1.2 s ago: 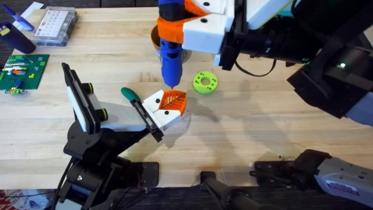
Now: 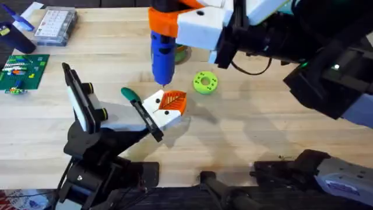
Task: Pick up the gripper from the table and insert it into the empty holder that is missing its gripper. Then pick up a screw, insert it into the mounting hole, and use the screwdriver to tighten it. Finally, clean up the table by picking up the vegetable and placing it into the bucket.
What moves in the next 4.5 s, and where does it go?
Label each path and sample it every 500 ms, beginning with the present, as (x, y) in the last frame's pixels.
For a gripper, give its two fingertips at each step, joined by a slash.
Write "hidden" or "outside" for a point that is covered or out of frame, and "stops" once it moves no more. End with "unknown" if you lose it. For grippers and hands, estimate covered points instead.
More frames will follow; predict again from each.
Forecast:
blue electric screwdriver: (164, 37) (159, 40) (154, 44) (151, 46) (151, 45) (151, 45) (151, 46) (152, 45) stops
right gripper: (150, 19)/(155, 4) (145, 26)/(150, 11) (139, 33)/(144, 18) (136, 36)/(142, 21) (136, 34)/(141, 19) (136, 34)/(141, 19) (136, 35)/(142, 20) (138, 34)/(143, 19) (139, 32)/(144, 16) (140, 30)/(145, 15)

